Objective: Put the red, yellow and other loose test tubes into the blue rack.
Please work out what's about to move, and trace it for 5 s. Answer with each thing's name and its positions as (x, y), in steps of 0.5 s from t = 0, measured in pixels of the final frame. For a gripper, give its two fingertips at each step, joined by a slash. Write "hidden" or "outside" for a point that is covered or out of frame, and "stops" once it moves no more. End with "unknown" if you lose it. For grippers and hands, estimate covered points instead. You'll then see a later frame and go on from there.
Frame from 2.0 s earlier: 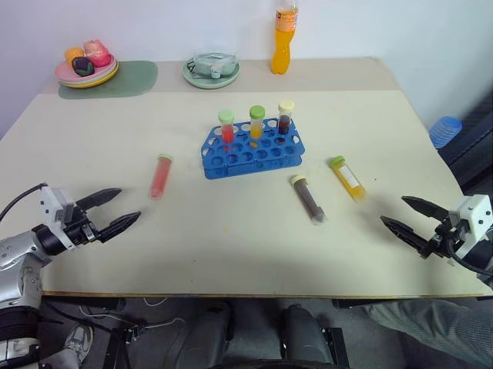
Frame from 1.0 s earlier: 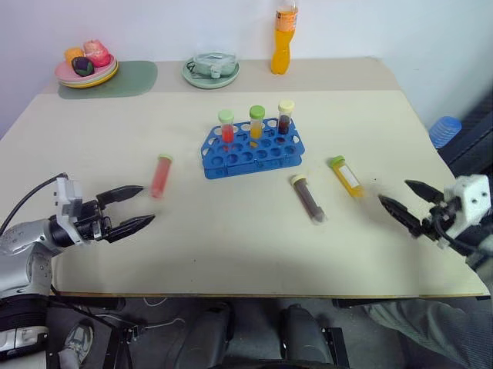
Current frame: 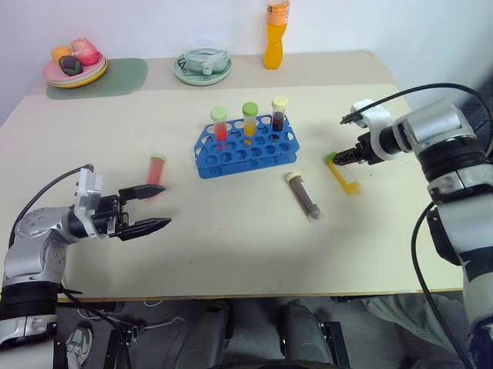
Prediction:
red test tube with light green cap: (154, 178) (152, 178) (152, 178) (152, 178) (152, 178) (152, 178) (153, 178) (154, 177) (151, 178) (143, 179) (143, 179)
yellow test tube with green cap: (343, 175) (341, 175) (341, 175) (341, 175) (341, 175) (341, 175) (342, 175) hidden hidden (332, 172) (330, 172)
dark brown test tube with cream cap: (303, 197) (302, 196) (302, 196) (302, 196) (302, 196) (303, 194) (287, 186) (261, 113) (293, 100) (280, 126) (275, 124)
left gripper: (166, 188)/(172, 219) (164, 199)/(169, 230) (169, 197)/(173, 228) (168, 199)/(173, 229) (169, 202)/(173, 231) (168, 206)/(172, 235) (167, 205)/(172, 234) (174, 194)/(183, 221) (177, 185)/(189, 211) stops
right gripper: (333, 161)/(350, 151) (297, 156)/(319, 146) (283, 179)/(307, 167) (281, 181)/(306, 171) (283, 190)/(307, 179) (290, 190)/(303, 182) (272, 183)/(286, 175) (247, 101)/(267, 94) (287, 87)/(306, 87) (272, 115)/(288, 112) (267, 112)/(283, 109)

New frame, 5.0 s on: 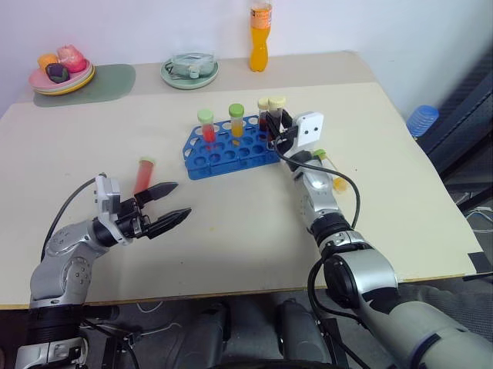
yellow test tube with green cap: (330, 172) (330, 172) hidden (335, 172) (336, 172) (336, 172) (335, 172) (333, 171) (322, 170) (278, 155) (238, 131)
dark brown test tube with cream cap: (275, 124) (275, 129) (276, 138) (280, 138) (281, 138) (281, 138) (280, 138) (277, 137) (276, 137) (280, 138) hidden
left gripper: (179, 184)/(192, 208) (179, 184)/(192, 208) (182, 184)/(195, 209) (202, 188)/(210, 218) (215, 189)/(220, 222) (219, 193)/(224, 228) (217, 198)/(223, 232) (215, 201)/(221, 235) (212, 195)/(219, 228) (202, 179)/(212, 208) (186, 169)/(201, 192)
right gripper: (267, 112)/(283, 109) (267, 118)/(285, 112) (267, 125)/(300, 106) (320, 145)/(349, 129) (324, 163)/(347, 151) (318, 166)/(343, 151) (318, 172)/(342, 154) (318, 171)/(337, 157) (311, 169)/(324, 159) (267, 154)/(283, 144) (227, 125)/(246, 117)

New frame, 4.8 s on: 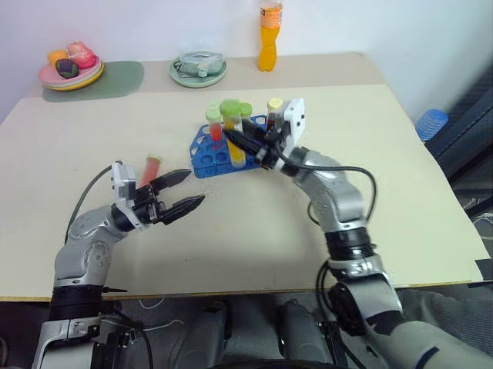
red test tube with light green cap: (149, 178) (142, 181) (142, 181) (142, 181) (142, 180) (145, 179) (149, 178) (153, 176) (163, 164) (179, 145) (195, 125)
yellow test tube with green cap: (234, 134) (244, 126) (241, 132) (240, 139) (241, 143) (245, 143) (250, 143) (254, 142) stops
dark brown test tube with cream cap: hidden hidden hidden (272, 138) (272, 138) (275, 138) (280, 138) (285, 138) (286, 138) stops
left gripper: (192, 171)/(205, 195) (178, 166)/(195, 188) (176, 168)/(193, 190) (172, 169)/(191, 191) (157, 158)/(180, 175) (134, 144)/(164, 148) (139, 152)/(170, 154) (143, 160)/(176, 160) (155, 153)/(186, 155) (172, 130)/(197, 135) (189, 107)/(209, 115)
right gripper: (223, 129)/(243, 120) (233, 118)/(252, 114) (231, 125)/(249, 121) (229, 135)/(248, 126) (234, 150)/(256, 133) (264, 171)/(282, 149) (273, 170)/(289, 143) (282, 168)/(296, 137) (286, 169)/(301, 138) (291, 172)/(306, 143) (296, 175)/(312, 148)

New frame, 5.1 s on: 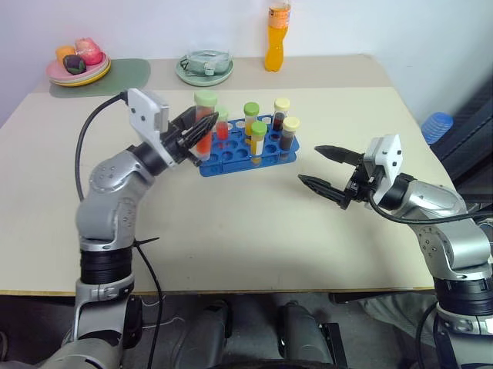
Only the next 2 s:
red test tube with light green cap: (204, 126) (216, 129) (229, 132) (230, 138) (228, 147)
left gripper: (197, 105)/(219, 112) (211, 111)/(228, 116) (224, 118)/(240, 123) (223, 127)/(246, 136) (199, 135)/(222, 154)
right gripper: (297, 175)/(314, 148) (309, 175)/(327, 149) (315, 172)/(334, 145) (322, 174)/(343, 148) (324, 181)/(344, 155)

